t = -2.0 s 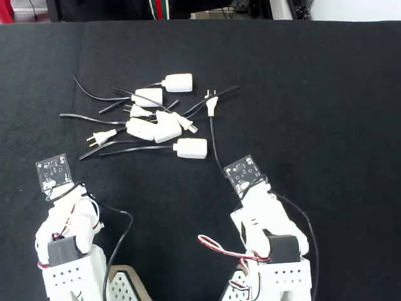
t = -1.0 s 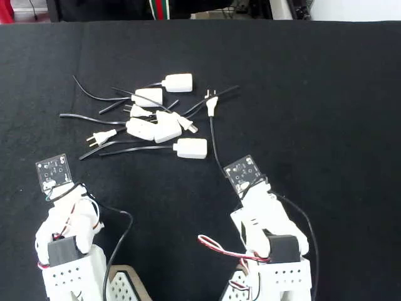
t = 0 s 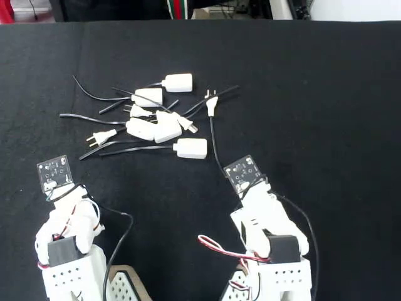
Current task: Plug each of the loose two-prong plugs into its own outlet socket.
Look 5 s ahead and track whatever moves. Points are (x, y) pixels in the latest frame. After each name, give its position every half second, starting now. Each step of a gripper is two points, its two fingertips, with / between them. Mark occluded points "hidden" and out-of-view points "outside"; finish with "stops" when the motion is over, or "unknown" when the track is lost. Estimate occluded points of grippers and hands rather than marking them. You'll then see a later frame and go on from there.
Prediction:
left gripper: (68, 192)/(72, 191) (57, 176)/(65, 173) (61, 164)/(79, 163) (79, 155)/(105, 161) (112, 141)/(135, 153) (131, 135)/(151, 152) (157, 137)/(174, 159) (179, 145)/(191, 174) (187, 138)/(196, 164) (187, 137)/(194, 161) (186, 139)/(189, 159)

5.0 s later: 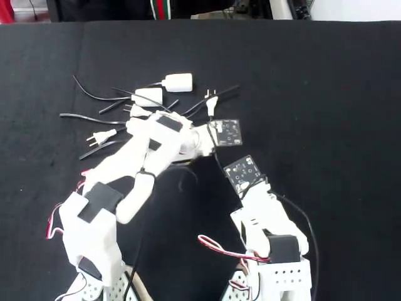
left gripper: (186, 139)/(189, 159) (159, 165)/(163, 185) (127, 188)/(133, 207) (133, 179)/(141, 197) (134, 170)/(150, 199) (130, 165)/(145, 190) (132, 178)/(142, 201) (130, 175)/(141, 195) (132, 175)/(143, 194) (135, 174)/(144, 194) (138, 167)/(147, 186)

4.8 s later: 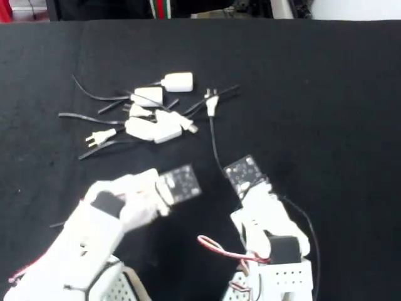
white socket with black cord: (144, 181) (139, 167) (137, 168) stops
white two-prong plug with black cord: (212, 105) (212, 105) (212, 105) (212, 105) (212, 105) hidden hidden (208, 134) (232, 145) hidden hidden
left gripper: (137, 174)/(145, 193) (139, 157)/(148, 175) (108, 168)/(122, 187) (103, 174)/(122, 190) (110, 185)/(130, 201) (110, 199)/(129, 215) stops
right gripper: (241, 197)/(244, 194) (241, 197)/(244, 194) (241, 197)/(244, 194) (245, 194)/(249, 192) (227, 140)/(235, 134) (209, 130)/(224, 122) (208, 136)/(218, 129) (231, 148)/(235, 143) (281, 153)/(283, 147) (276, 155)/(277, 146) (255, 158)/(256, 144)

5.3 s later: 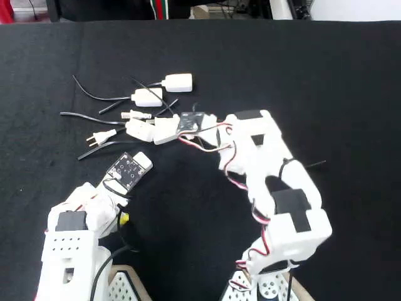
white two-prong plug with black cord: hidden hidden (231, 160) (224, 168) (216, 175) (212, 180) (212, 180) (212, 180) (216, 181) (226, 184) (240, 189)
right gripper: (242, 159)/(243, 143) (243, 159)/(243, 150) (241, 161)/(242, 155) (237, 166)/(240, 158) (232, 171)/(238, 161) (225, 172)/(235, 165) (213, 168)/(230, 171) (213, 171)/(227, 175) (215, 171)/(223, 171) (220, 173)/(228, 170) (231, 181)/(239, 172)

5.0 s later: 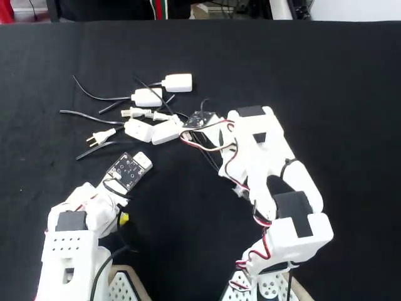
white two-prong plug with black cord: (240, 189) (240, 188) (238, 186) (238, 185) hidden hidden (160, 143) (154, 141) (145, 146) (144, 154) (147, 158)
left gripper: (108, 201)/(127, 217) (108, 201)/(127, 217) (108, 201)/(127, 217) (108, 201)/(127, 217) (108, 201)/(127, 217) (108, 200)/(128, 215) (109, 191)/(130, 206) (108, 171)/(137, 182) (115, 153)/(149, 163) (116, 147)/(149, 160) (110, 145)/(142, 161)
right gripper: (231, 181)/(239, 172) (230, 181)/(240, 169) (225, 175)/(234, 164) (226, 173)/(232, 167) (225, 160)/(230, 156) (204, 144)/(209, 141) (169, 138)/(176, 134) (148, 134)/(156, 131) (138, 139)/(149, 136) (138, 148)/(151, 145) (141, 153)/(151, 149)

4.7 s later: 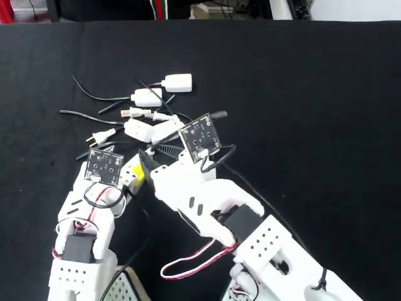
white socket with black cord: (136, 168) (136, 168) (136, 168) (136, 168) (135, 169) (132, 172) stops
left gripper: (113, 146)/(145, 161) (108, 145)/(140, 161) (81, 172)/(112, 177) (78, 184)/(106, 190) (75, 191)/(103, 197) stops
right gripper: (140, 150)/(154, 147) (142, 154)/(149, 150) (142, 161)/(150, 155) (139, 158)/(147, 153) (138, 157)/(146, 152) (135, 159)/(143, 154) (128, 160)/(137, 155) (127, 163)/(136, 158) (129, 165)/(138, 160) (131, 164)/(140, 159) (133, 163)/(142, 157)

